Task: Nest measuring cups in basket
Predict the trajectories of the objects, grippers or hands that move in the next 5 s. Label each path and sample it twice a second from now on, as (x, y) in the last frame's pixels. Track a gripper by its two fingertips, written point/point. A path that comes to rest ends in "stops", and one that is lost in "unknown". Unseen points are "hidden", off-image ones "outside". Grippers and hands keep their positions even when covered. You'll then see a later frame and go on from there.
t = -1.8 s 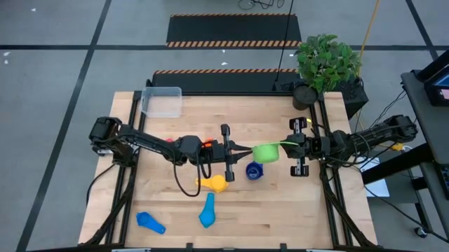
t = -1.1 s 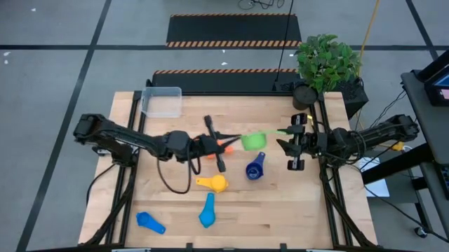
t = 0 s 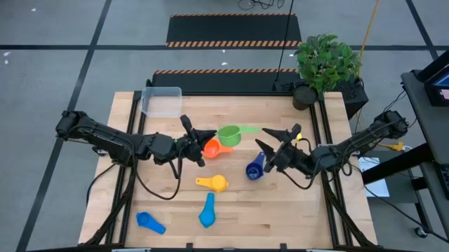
green measuring cup: (232, 134) (232, 139) (232, 143) (232, 145) (230, 145) (227, 146) (218, 149) (212, 145) stops
robot's left gripper: (217, 131)/(217, 132) (217, 136)/(217, 136) (218, 141)/(218, 141) (214, 132)/(215, 134) (205, 121)/(210, 131) (193, 116)/(199, 127) (186, 113)/(193, 125) (188, 116)/(195, 128) stops
robot's right gripper: (256, 138)/(262, 128) (255, 140)/(260, 131) (253, 143)/(255, 139) (254, 141)/(254, 141) (254, 141)/(254, 141) (248, 137)/(248, 137) (235, 142)/(235, 142) (225, 139)/(225, 139) (222, 138)/(222, 138) stops

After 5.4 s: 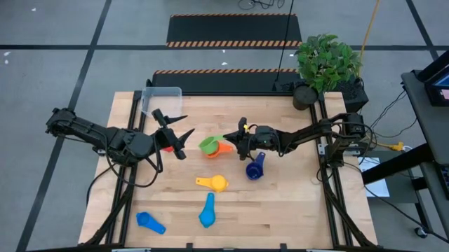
robot's right gripper: (223, 136)/(223, 136) (224, 137)/(224, 137) (224, 139)/(223, 137) (224, 139)/(223, 135) (225, 142)/(224, 136) (225, 143)/(224, 135) (225, 141)/(226, 132) (226, 121)/(229, 115) (228, 129)/(228, 129) (225, 130)/(225, 130) (225, 133)/(225, 133)

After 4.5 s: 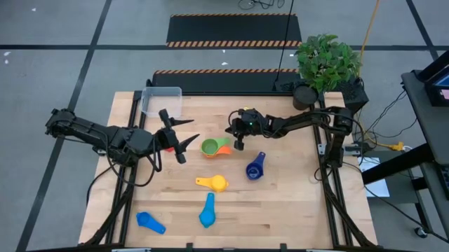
robot's right gripper: (225, 130)/(225, 130) (225, 133)/(225, 133) (225, 139)/(225, 139) (229, 141)/(229, 140) (228, 134)/(228, 133) (228, 138)/(228, 137) (227, 145)/(227, 145) (227, 143)/(227, 142) (244, 155)/(243, 151) (250, 155)/(250, 151) (247, 148)/(247, 144)

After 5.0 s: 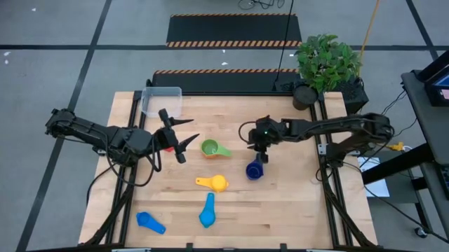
robot's left gripper: (195, 120)/(200, 134) (195, 121)/(200, 135) (195, 121)/(200, 135) (196, 122)/(201, 136) (198, 126)/(202, 140) (197, 139)/(199, 154) (214, 159)/(214, 173) (213, 176)/(210, 189) (212, 174)/(210, 187) (203, 159)/(203, 173) (195, 152)/(195, 167)
robot's right gripper: (247, 148)/(247, 144) (244, 155)/(244, 151) (253, 156)/(253, 153) (262, 160)/(263, 157) (261, 161)/(262, 158) (262, 171)/(264, 168) (265, 186)/(266, 183) (264, 192)/(266, 189) (266, 187)/(271, 180) (268, 187)/(274, 173) (271, 182)/(276, 169)

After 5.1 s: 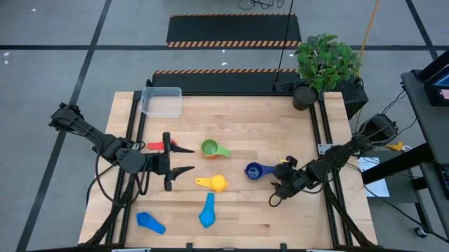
navy blue measuring cup: (258, 171) (258, 171) (258, 171) (258, 171) (258, 171) (255, 170) (251, 168) (242, 151) (233, 140) (224, 142) (215, 143)
robot's left gripper: (195, 152)/(195, 166) (195, 150)/(195, 164) (195, 150)/(195, 164) (195, 149)/(196, 163) (195, 149)/(196, 163) (195, 149)/(196, 163) (195, 149)/(196, 164) (194, 150)/(195, 164) (193, 145)/(195, 159) stops
robot's right gripper: (271, 181)/(276, 169) (280, 181)/(285, 171) (276, 172)/(280, 158) (273, 172)/(274, 159) (270, 174)/(270, 162) (269, 173)/(268, 166) (263, 170)/(262, 164) (251, 154)/(252, 148) (245, 138)/(247, 133) (232, 138)/(234, 132) (218, 147)/(220, 141)

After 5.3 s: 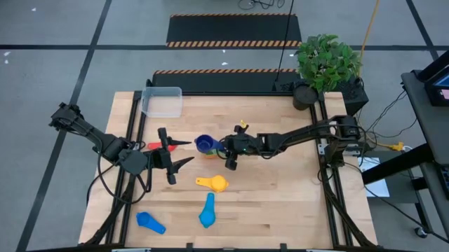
robot's right gripper: (219, 149)/(221, 144) (222, 148)/(224, 142) (223, 149)/(224, 144) (223, 150)/(225, 143) (224, 150)/(225, 143) (224, 151)/(225, 144) (223, 154)/(225, 147) (224, 155)/(226, 145) (226, 158)/(228, 145) (225, 161)/(228, 146) (224, 157)/(226, 145)

